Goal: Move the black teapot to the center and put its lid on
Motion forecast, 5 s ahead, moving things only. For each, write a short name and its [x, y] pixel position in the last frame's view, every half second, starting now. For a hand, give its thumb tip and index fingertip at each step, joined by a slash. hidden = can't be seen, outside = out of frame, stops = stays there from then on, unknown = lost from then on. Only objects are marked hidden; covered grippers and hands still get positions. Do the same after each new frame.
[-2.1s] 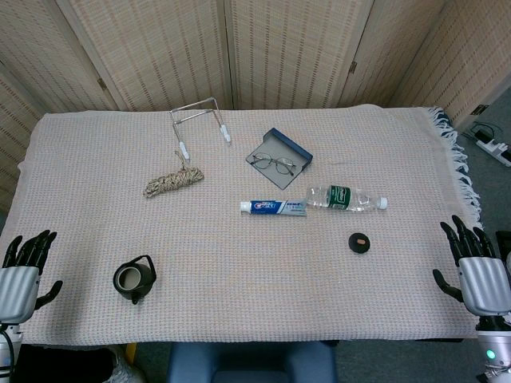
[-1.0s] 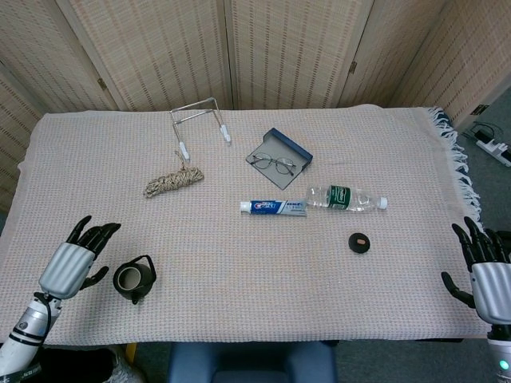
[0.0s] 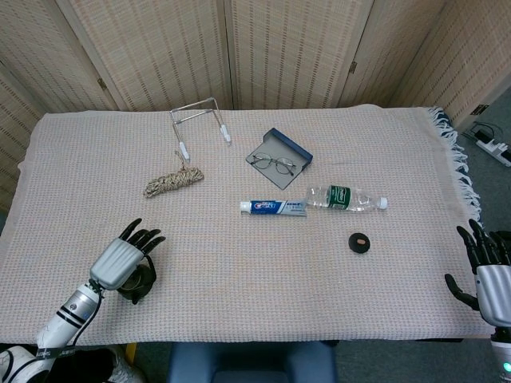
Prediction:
black teapot: [134, 279] [138, 278] [142, 276] [150, 273] [180, 263] [212, 253] [240, 249] [261, 244] [265, 244] [266, 247] [266, 248]
left robot hand: [148, 264]/[165, 238] [152, 262]/[166, 242] [157, 260]/[166, 249] [158, 259]/[166, 253] [170, 251]/[179, 244] [209, 243]/[218, 235] [246, 237]/[255, 231] [269, 234]/[277, 227] [273, 232]/[282, 224] [271, 235]/[282, 226] [267, 243]/[279, 230]
right robot hand: [446, 275]/[457, 227] [447, 276]/[459, 227] [447, 276]/[459, 227] [446, 274]/[458, 227] [448, 276]/[460, 228] [451, 279]/[465, 231] [456, 279]/[470, 231] [460, 279]/[475, 231] stops

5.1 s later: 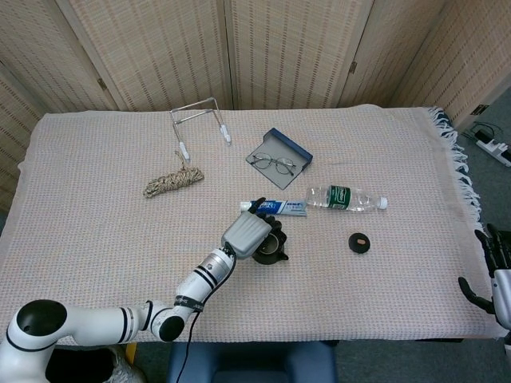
round black teapot lid: [359, 243] [359, 243] [359, 243] [359, 243] [359, 243] [359, 243] [359, 243] [359, 243] [359, 243] [360, 243] [343, 241]
left robot hand: [266, 245]/[279, 231] [252, 248]/[263, 232] [228, 244]/[246, 219] [153, 238]/[166, 213] [85, 245]/[93, 220] [65, 263]/[71, 237] [66, 267]/[71, 240] [65, 269]/[70, 241] [63, 269]/[68, 242] stops
right robot hand: [460, 278]/[476, 231] [458, 278]/[473, 230] [451, 274]/[461, 226] [426, 270]/[425, 222] [400, 268]/[391, 221] [384, 267]/[371, 222] [374, 263]/[358, 221] [366, 260]/[352, 227] [362, 259]/[350, 231] [361, 256]/[350, 232] [344, 254]/[333, 231]

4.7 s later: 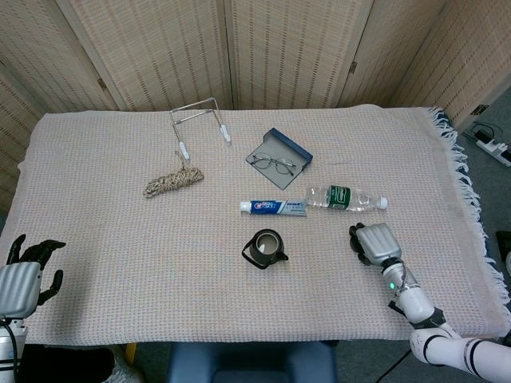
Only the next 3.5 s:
round black teapot lid: [360, 243] [332, 240] [283, 239] [272, 241] [266, 243] stops
right robot hand: [360, 255]/[350, 232] [333, 253]/[322, 230] [284, 253]/[269, 230] [274, 254]/[259, 229] [273, 255]/[255, 226] [281, 263]/[261, 237] [280, 270]/[260, 248] [317, 252]/[298, 225]

